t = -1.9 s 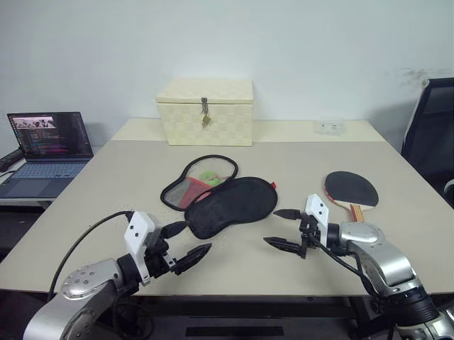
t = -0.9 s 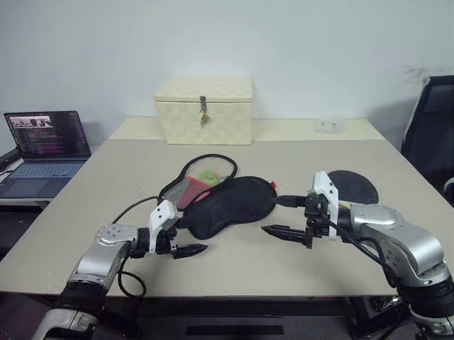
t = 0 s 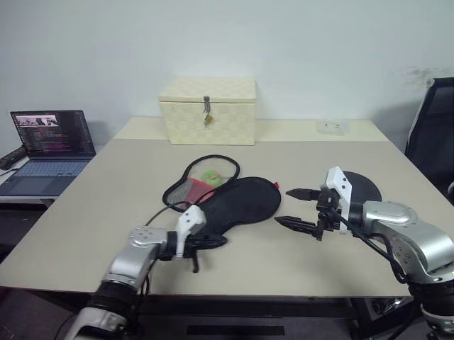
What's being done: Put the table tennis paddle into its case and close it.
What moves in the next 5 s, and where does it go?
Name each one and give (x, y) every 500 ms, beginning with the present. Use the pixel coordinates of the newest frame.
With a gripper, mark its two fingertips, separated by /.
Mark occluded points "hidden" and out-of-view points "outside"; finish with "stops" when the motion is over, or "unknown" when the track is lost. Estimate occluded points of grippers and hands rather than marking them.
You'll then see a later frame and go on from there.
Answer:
black and red paddle case: (219, 196) (219, 196) (219, 196) (219, 196) (219, 195) (230, 195) (239, 195) (239, 195) (239, 195) (235, 195) (246, 196)
left gripper: (224, 238)/(228, 241) (253, 231)/(255, 234) (209, 231)/(226, 254) (200, 226)/(215, 249) (206, 233)/(209, 236) (239, 229)/(242, 232) (263, 223)/(268, 230) (219, 206)/(234, 223) (195, 206)/(210, 227) (194, 205)/(206, 229) (201, 207)/(212, 233)
right gripper: (285, 193)/(274, 217) (296, 196)/(284, 222) (296, 200)/(284, 226) (294, 201)/(284, 227) (296, 200)/(284, 226) (298, 200)/(286, 225) (300, 199)/(288, 225) (290, 202)/(275, 221) (276, 202)/(262, 220) (258, 208)/(250, 217) (274, 214)/(271, 218)

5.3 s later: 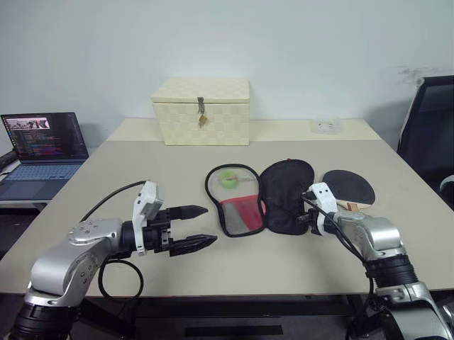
table tennis paddle: (351, 195) (351, 195) (351, 195) (350, 195) (357, 187) (333, 178) (279, 185) (284, 190) (285, 191) stops
left gripper: (209, 210)/(218, 237) (213, 210)/(222, 238) (216, 210)/(225, 238) (217, 210)/(225, 238) (215, 211)/(224, 239) (211, 214)/(219, 241) (207, 214)/(216, 241) (206, 214)/(216, 241) (201, 211)/(210, 233) (191, 204)/(196, 214) (203, 200)/(205, 202)
right gripper: (299, 216)/(297, 220) (320, 205)/(314, 215) (343, 192)/(333, 210) (349, 196)/(342, 211) (356, 197)/(352, 204) (333, 192)/(331, 196) (281, 198)/(278, 203) (283, 198)/(280, 207) (284, 192)/(278, 209) (288, 190)/(276, 212) (287, 189)/(271, 214)

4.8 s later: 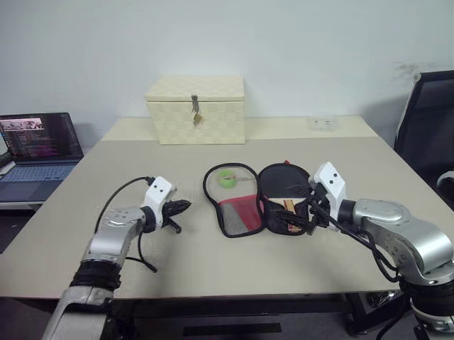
black and red paddle case: (261, 198) (270, 196) (286, 192) (289, 191) (288, 195) (286, 195) (274, 198) (259, 216) (244, 234) (236, 241) (234, 241)
table tennis paddle: (286, 191) (291, 191) (293, 191) (290, 191) (289, 191) (287, 191) (275, 195) (260, 212) (245, 228) (238, 235) (236, 236)
green plush zipper charm: (227, 178) (232, 178) (240, 178) hidden (232, 178) (230, 179) (221, 181) (215, 187) (210, 194) (208, 196) (207, 196)
left gripper: (189, 202)/(192, 204) (228, 186)/(230, 189) (259, 167)/(261, 170) (253, 169)/(255, 171) (228, 177)/(230, 180) (217, 190)/(218, 192) (215, 196)/(217, 198) (214, 221)/(215, 224) (213, 246)/(213, 249) (211, 254)/(212, 257) (209, 249)/(209, 252)
right gripper: (287, 188)/(272, 212) (300, 189)/(283, 213) (327, 188)/(308, 207) (336, 191)/(314, 202) (324, 199)/(303, 202) (306, 208)/(296, 204) (284, 211)/(282, 208) (270, 229)/(267, 226) (255, 247)/(252, 244) (251, 252)/(246, 254) (259, 244)/(246, 259)

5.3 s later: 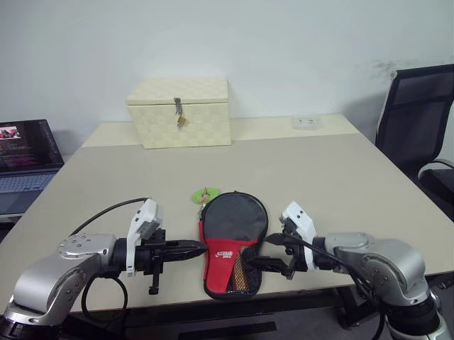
black and red paddle case: (233, 242) (236, 242) (239, 242) (241, 241) (242, 240) (242, 239) (243, 239) (247, 239) stops
table tennis paddle: (236, 236) (238, 236) (241, 236) (243, 235) (244, 234) (244, 234) (245, 234) (249, 234) stops
green plush zipper charm: (206, 196) (210, 195) (213, 194) (215, 192) (216, 192) (219, 186) (235, 176) (269, 174) (298, 186) (300, 193) (289, 197)
left gripper: (207, 246)/(208, 249) (181, 199)/(196, 207) (193, 191)/(211, 201) (206, 196)/(214, 201) (211, 197)/(213, 200) (215, 189)/(217, 192) (231, 176)/(233, 179) (266, 174)/(268, 177) (293, 185)/(295, 188) (281, 177)/(288, 185) (250, 158)/(264, 175)
right gripper: (263, 239)/(246, 261) (244, 211)/(226, 227) (240, 207)/(221, 221) (242, 207)/(222, 221) (242, 211)/(224, 226) (242, 215)/(226, 230) (240, 222)/(224, 237) (240, 227)/(225, 243) (244, 231)/(229, 247) (247, 232)/(230, 249) (250, 233)/(230, 251)

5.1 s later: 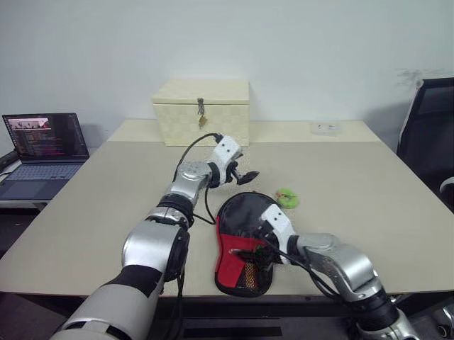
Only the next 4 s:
green plush zipper charm: (287, 198) (284, 198) (284, 198) (289, 209) (301, 228) (309, 259) (292, 309) (274, 317) (260, 319)
left gripper: (243, 154)/(260, 173) (250, 193)/(261, 213) (249, 211)/(256, 235) (250, 216)/(255, 240) (252, 218)/(256, 242) (253, 220)/(258, 244) (254, 221)/(258, 245) (249, 217)/(255, 241) (223, 208)/(234, 232)
right gripper: (250, 233)/(230, 251) (290, 196)/(275, 219) (292, 191)/(282, 213) (293, 207)/(287, 222) (304, 229)/(301, 239) (312, 262)/(310, 268) (297, 315)/(294, 323) (287, 301)/(284, 311) (305, 222)/(302, 234)

